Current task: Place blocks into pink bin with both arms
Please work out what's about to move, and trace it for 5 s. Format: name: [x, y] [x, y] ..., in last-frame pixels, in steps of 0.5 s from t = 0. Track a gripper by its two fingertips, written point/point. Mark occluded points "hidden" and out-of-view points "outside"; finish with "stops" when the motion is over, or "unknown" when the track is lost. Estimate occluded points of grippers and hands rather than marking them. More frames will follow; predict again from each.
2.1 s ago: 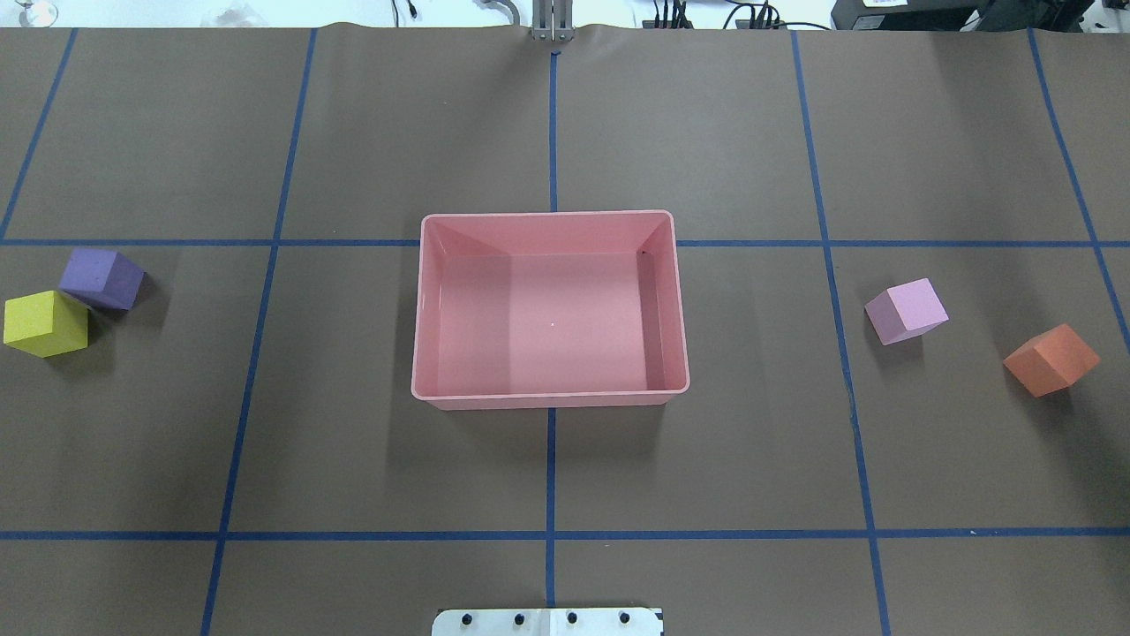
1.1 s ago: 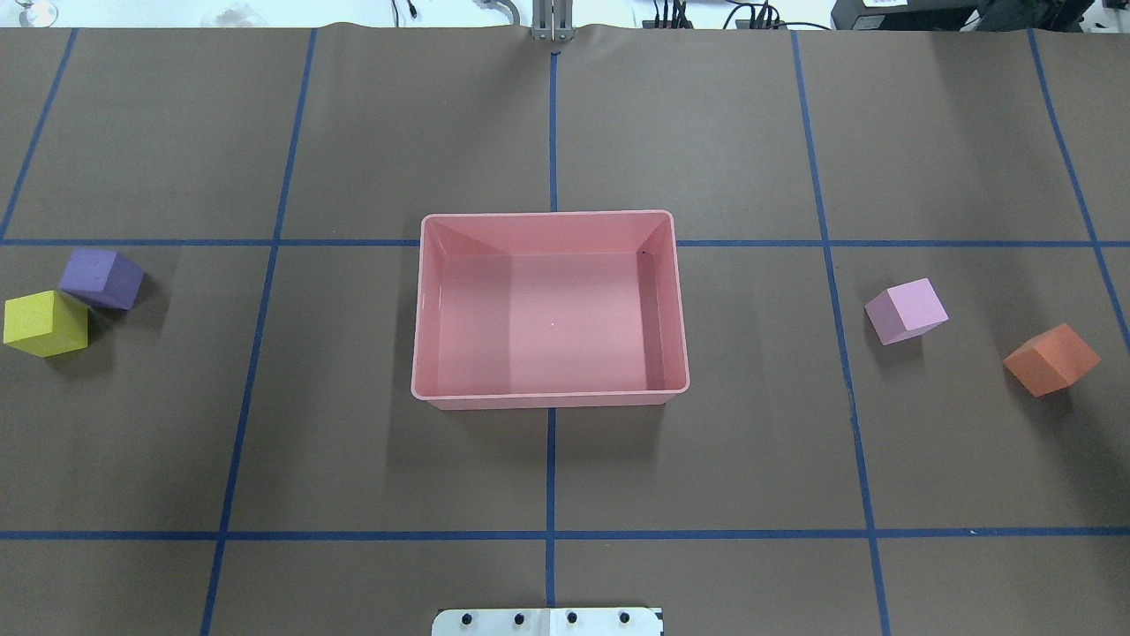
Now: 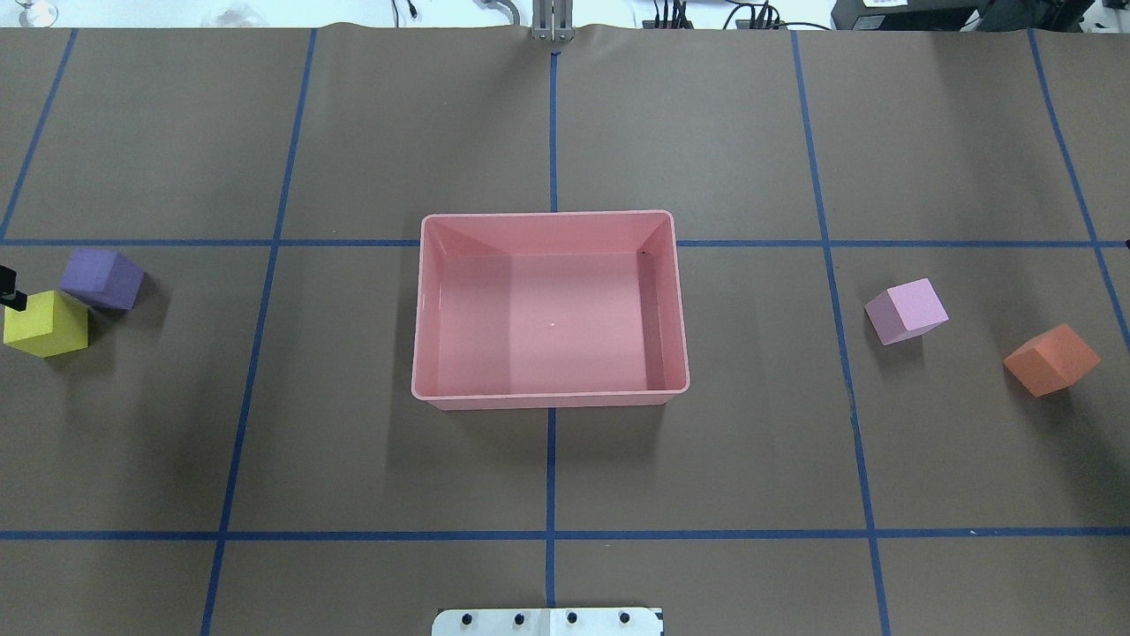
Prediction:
yellow block: [46, 323] [46, 323] [46, 323] [79, 308] [167, 269] [285, 240] [411, 248] [471, 276] [490, 324] [505, 337] [510, 337]
pink block: [906, 311] [906, 311] [906, 311] [906, 311] [906, 311] [906, 311] [906, 311] [906, 311] [896, 314] [858, 277] [746, 241]
robot's left gripper: outside/[20, 303] outside/[49, 315] [1, 326]/[65, 317] [60, 305]/[99, 296] [148, 260]/[184, 242] [292, 226]/[326, 202] [403, 233]/[440, 206] [467, 305]/[504, 282] [473, 328]/[509, 308] [428, 289]/[481, 260] [222, 253]/[278, 244]
robot's right gripper: outside [1128, 253]/outside [1121, 259]/outside [1061, 280]/[1123, 274] [971, 302]/[1031, 298] [896, 316]/[955, 308] [886, 301]/[945, 288] [879, 313]/[936, 296] [877, 323]/[923, 309] [857, 294]/[894, 285] [734, 234]/[777, 234]

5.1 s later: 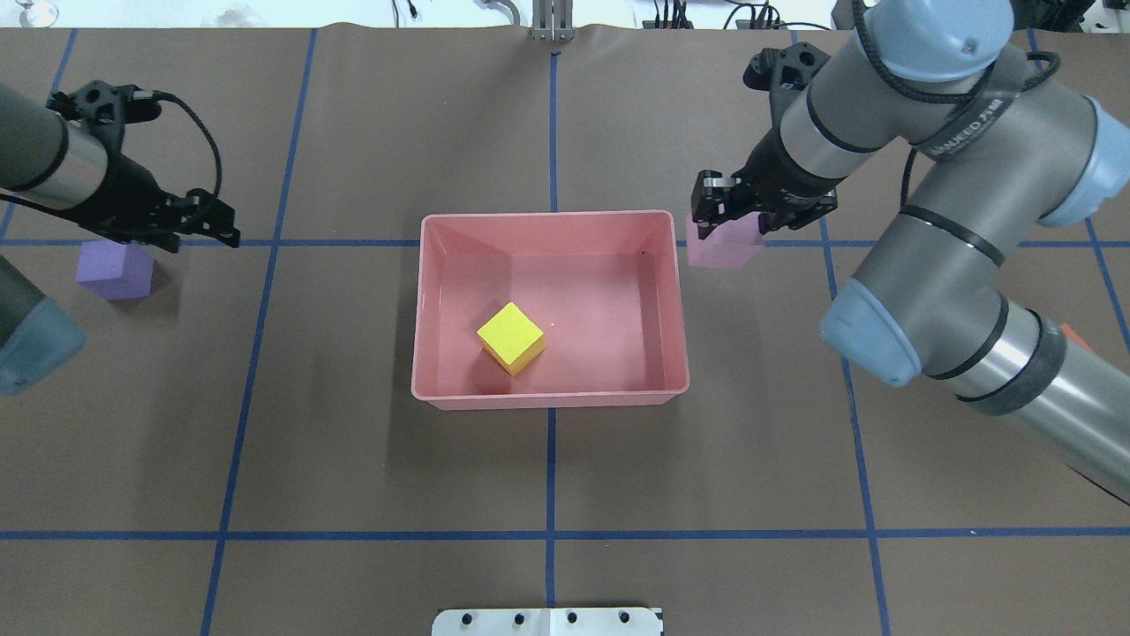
purple block: [115, 269] [115, 269] [115, 269] [115, 269] [116, 269] [136, 266] [224, 224] [340, 236] [456, 251] [516, 261] [514, 264]
pink block: [724, 237] [636, 281] [618, 313] [618, 332] [618, 350] stops
robot's left gripper: [190, 245]/[246, 240] [62, 220]/[121, 221] [51, 230]/[110, 227] [61, 235]/[120, 228] [83, 255]/[141, 248] [113, 260]/[154, 256] [238, 214]/[275, 200] [412, 215]/[451, 192] [484, 257]/[524, 237] stops
robot's right gripper: [710, 234]/[754, 236] [606, 282]/[650, 286] [595, 319]/[638, 322] [598, 323]/[647, 327] [592, 322]/[662, 325] [651, 283]/[724, 291] [851, 283]/[925, 281] [973, 327]/[1040, 308] [1020, 345]/[1079, 314] [1029, 347]/[1081, 311] [1049, 360]/[1096, 320]

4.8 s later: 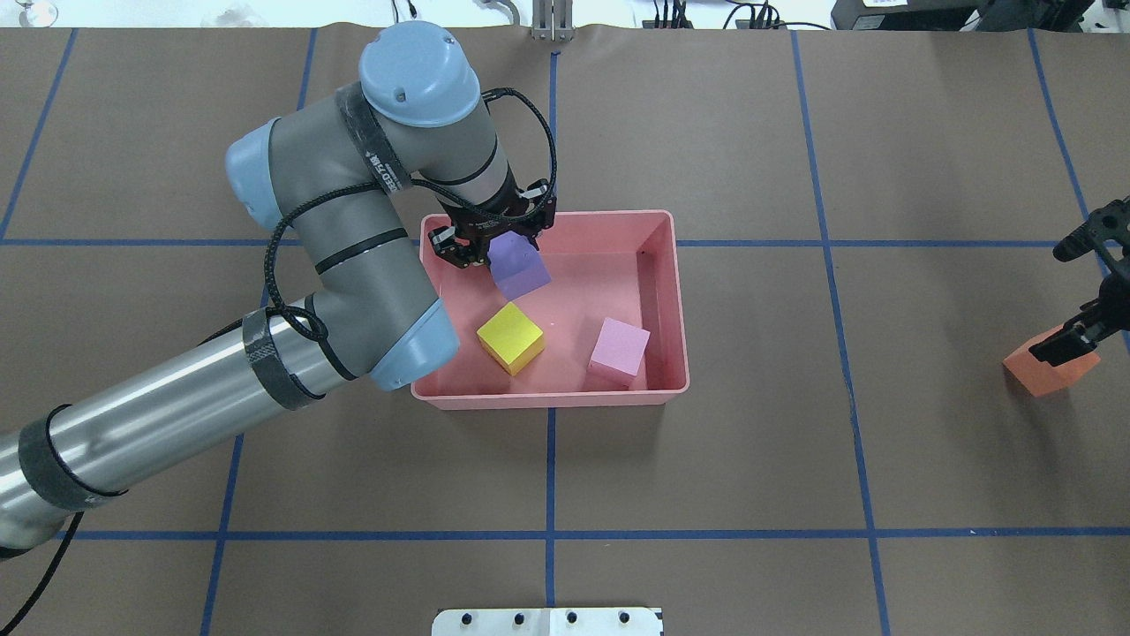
orange block: [1051, 359] [1051, 358] [1052, 357] [1047, 357] [976, 287] [787, 249] [712, 259] [671, 280] [632, 300] stops
robot's left gripper: [492, 262]/[530, 245] [481, 256]/[536, 233] [477, 253]/[543, 227] [470, 244]/[538, 216] [324, 258]/[396, 239] [200, 262]/[274, 253] [193, 266]/[266, 258] [190, 269]/[264, 261] [186, 268]/[259, 260] [61, 253]/[137, 258] outside
robot's right gripper: [1040, 353]/[1088, 314] [1055, 368]/[1101, 328] [1048, 373]/[1091, 335] [1042, 371]/[1069, 347] [966, 299]/[1000, 287] [776, 241]/[817, 243] [644, 259]/[688, 269] [625, 265]/[668, 275] [605, 252]/[672, 270] [718, 230]/[789, 250] [992, 244]/[1068, 247]

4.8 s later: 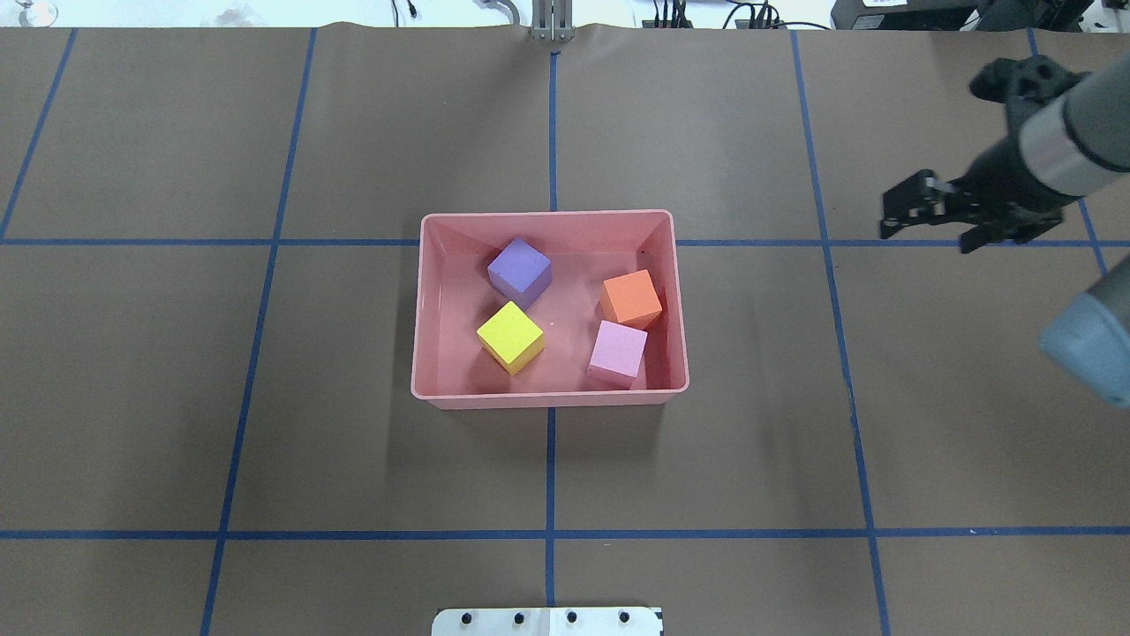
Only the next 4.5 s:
robot's right gripper: [876, 233]/[950, 246] outside outside outside outside outside outside outside stops

